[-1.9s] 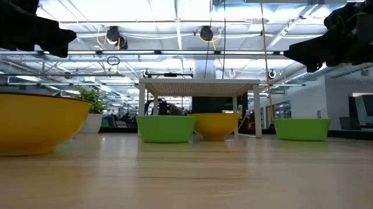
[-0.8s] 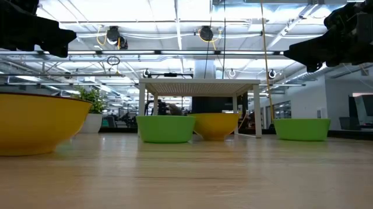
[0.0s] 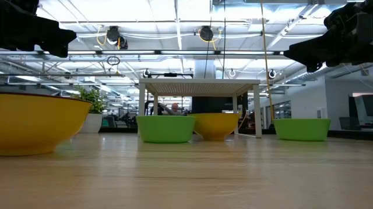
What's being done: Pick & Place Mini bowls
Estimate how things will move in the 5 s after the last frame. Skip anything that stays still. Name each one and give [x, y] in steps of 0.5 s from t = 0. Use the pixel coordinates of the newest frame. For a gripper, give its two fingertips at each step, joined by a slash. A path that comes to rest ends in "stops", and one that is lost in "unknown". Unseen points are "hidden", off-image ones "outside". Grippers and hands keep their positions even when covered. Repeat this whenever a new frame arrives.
small yellow bowl: [214, 126] [214, 126] [214, 126] [214, 126] [214, 126] [214, 126] [214, 126] [214, 126] [216, 126] [219, 125] [221, 125]
robot's right gripper: [291, 57]/[286, 61] [291, 57]/[286, 61] [291, 57]/[286, 61] [291, 57]/[286, 61] [293, 44]/[288, 53] [281, 26]/[276, 39] [224, 54]/[221, 57] [217, 103]/[214, 100] [229, 121]/[224, 116] [230, 123]/[227, 120] [229, 121]/[229, 121]

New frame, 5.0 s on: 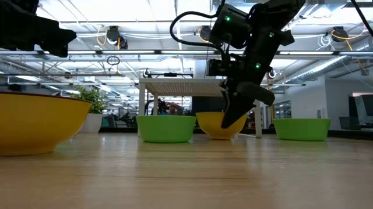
small yellow bowl: [221, 125] [220, 116] [218, 82] [205, 48] [211, 37] [227, 56] [235, 71] stops
robot's right gripper: [229, 121]/[229, 121] [227, 109]/[227, 109] [227, 69]/[227, 69] [211, 43]/[211, 43] [211, 32]/[211, 32] [228, 54]/[228, 54] [234, 69]/[234, 69] [235, 73]/[235, 73] [228, 70]/[228, 70] [228, 69]/[228, 68] [227, 67]/[227, 63]

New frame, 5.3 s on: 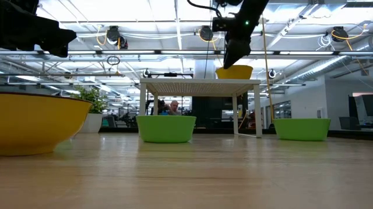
robot's right gripper: [228, 63]/[227, 57] [251, 35]/[250, 35] [343, 4]/[338, 20] outside outside outside stops

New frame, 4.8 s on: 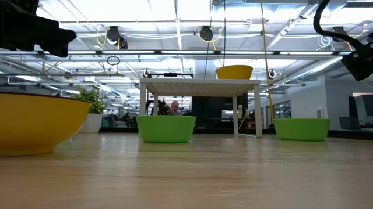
small yellow bowl: hidden hidden hidden hidden hidden hidden hidden hidden hidden [244, 15] [226, 15]
robot's right gripper: outside outside outside outside outside outside outside outside [300, 35]/[300, 35] outside [213, 0]/[213, 0]

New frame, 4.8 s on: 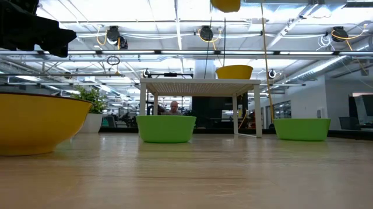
small yellow bowl: [226, 1] [226, 35] [226, 54] [229, 58] [232, 64] [233, 65] [233, 66] stops
robot's right gripper: outside [217, 37]/[217, 37] [225, 51]/[225, 51] [231, 56]/[231, 56] [233, 63]/[233, 63] [232, 63]/[232, 63] [232, 63]/[233, 62] [231, 63]/[232, 62] [231, 64]/[233, 62] [231, 63]/[233, 61] [231, 57]/[234, 55]

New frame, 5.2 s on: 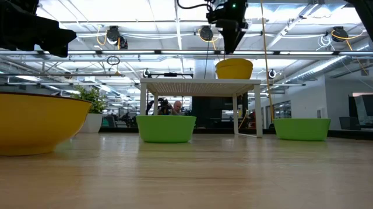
robot's left gripper: [76, 34]/[57, 25] [76, 34]/[57, 25] [76, 34]/[57, 25] [76, 34]/[57, 25] [76, 34]/[57, 25] [76, 34]/[57, 25] [76, 34]/[57, 25] [77, 22]/[59, 13] outside [82, 14]/outside outside
robot's right gripper: [230, 51]/[234, 49] [227, 50]/[231, 50] [231, 59]/[234, 58] [223, 47]/[228, 48] outside/[179, 6] outside [224, 0]/[215, 11] outside outside outside outside

